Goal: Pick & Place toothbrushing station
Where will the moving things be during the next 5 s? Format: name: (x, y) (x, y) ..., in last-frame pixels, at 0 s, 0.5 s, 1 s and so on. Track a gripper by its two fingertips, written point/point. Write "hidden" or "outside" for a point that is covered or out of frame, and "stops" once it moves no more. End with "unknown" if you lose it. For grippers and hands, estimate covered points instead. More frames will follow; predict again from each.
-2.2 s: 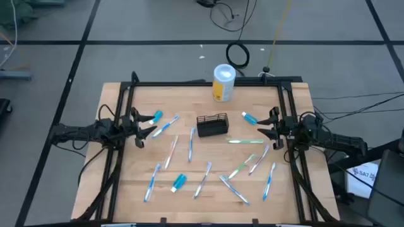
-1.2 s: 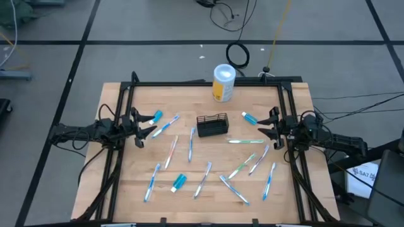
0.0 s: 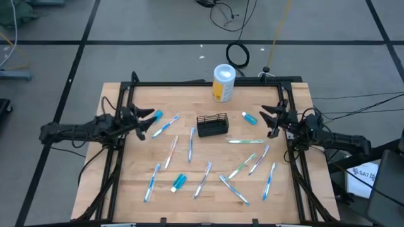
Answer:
blue and white toothbrush: (165, 126) (165, 126) (165, 126) (166, 126) (166, 126) (166, 126) (168, 126) (180, 117) (189, 106) (194, 105) (198, 105)
robot's left gripper: (156, 110)/(159, 117) (167, 108)/(172, 114) (171, 116)/(176, 122) (170, 117)/(175, 122) (171, 118)/(176, 123) (175, 120)/(176, 121) (177, 120)/(177, 120) (189, 108)/(190, 108) (195, 97)/(195, 97) (195, 95)/(195, 96) (201, 98)/(201, 98)

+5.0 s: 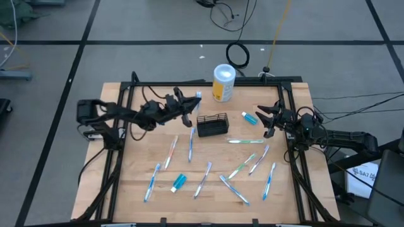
blue and white toothbrush: (198, 105) (200, 111) (202, 115) stops
robot's left gripper: (201, 98)/(201, 98) (206, 105)/(206, 105) (208, 110)/(208, 110) (206, 108)/(207, 110) (205, 109)/(206, 111) (201, 104)/(206, 110) (192, 101)/(197, 107) (174, 104)/(179, 110) (156, 113)/(161, 118) (153, 115)/(158, 120) (165, 127)/(169, 132)

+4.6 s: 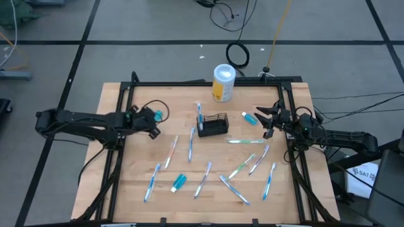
orange and white toothbrush: (171, 152) (171, 152) (172, 152) (173, 152) (178, 147) (187, 135) (195, 122) (203, 114) (202, 115) stops
robot's left gripper: (151, 115)/(156, 121) (168, 130)/(171, 135) (171, 141)/(175, 145) (175, 140)/(178, 143) (183, 139)/(183, 139) (192, 125)/(192, 125) (197, 113)/(197, 113) (205, 106)/(205, 106) (210, 109)/(210, 109) (208, 113)/(208, 113) (202, 112)/(202, 112)

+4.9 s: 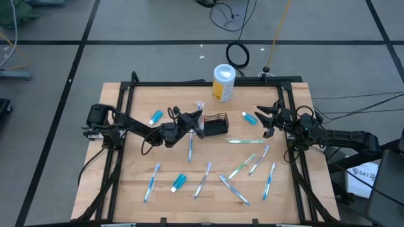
small teal bottle with white cap: (156, 117) (156, 117) (156, 117) (156, 117) hidden hidden (156, 117) (156, 117) (160, 118) (166, 118) (174, 125)
robot's left gripper: (202, 110)/(203, 111) (202, 119)/(202, 119) (201, 120)/(202, 122) (190, 112)/(195, 117) (170, 111)/(175, 116) (151, 120)/(156, 125) (150, 121)/(155, 125) (149, 120)/(154, 123) (152, 122)/(154, 124) (163, 123)/(165, 124) (174, 127)/(175, 128)
robot's right gripper: (254, 114)/(256, 109) (254, 114)/(256, 109) (254, 114)/(256, 109) (256, 113)/(257, 108) (252, 114)/(253, 110) (252, 113)/(254, 109) (252, 114)/(254, 109) (252, 114)/(253, 109) (252, 114)/(253, 109) (251, 117)/(252, 111) (235, 127)/(236, 121)

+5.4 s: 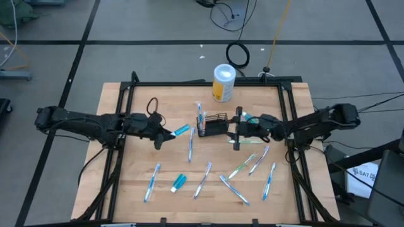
small teal bottle with white cap: (181, 131) (187, 137) (196, 139) (197, 140) (198, 141) (201, 140) (211, 135) (213, 133) (205, 135) (201, 135) (198, 135)
robot's left gripper: (174, 134)/(175, 136) (180, 141)/(182, 143) (187, 142)/(189, 144) (190, 141)/(191, 144) (191, 138)/(193, 142) (194, 132)/(195, 140) (191, 121)/(191, 129) (200, 127)/(200, 135) (201, 131)/(200, 140) stops
robot's right gripper: (216, 129)/(217, 123) (205, 146)/(204, 136) (198, 143)/(199, 134) (199, 141)/(199, 137) (199, 141)/(199, 137) (200, 142)/(200, 138) (213, 135)/(213, 131) (210, 135)/(210, 131) (202, 137)/(201, 133) (199, 138)/(198, 134) (197, 138)/(197, 133)

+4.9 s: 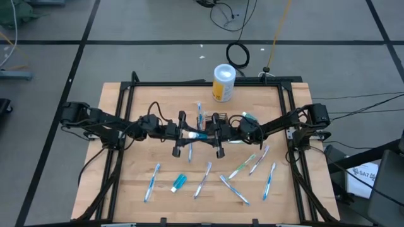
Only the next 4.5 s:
small teal bottle with white cap: (198, 136) (198, 134) (199, 133) (198, 133) (198, 132) (198, 132) (198, 132) (200, 130) (205, 123) (211, 117)
robot's left gripper: (201, 133)/(200, 140) (201, 133)/(201, 139) (202, 131)/(202, 136) (201, 130)/(201, 135) (201, 130)/(201, 135) (200, 130)/(201, 135) (200, 130)/(200, 135) (199, 131)/(199, 136) (199, 128)/(200, 138) (198, 125)/(200, 135)
robot's right gripper: (198, 137)/(197, 133) (197, 140)/(197, 132) (205, 136)/(205, 126) (194, 135)/(194, 125) (192, 134)/(193, 126) (193, 133)/(193, 128) (193, 134)/(193, 129) (194, 135)/(194, 130) (195, 134)/(195, 130) (207, 117)/(208, 113)

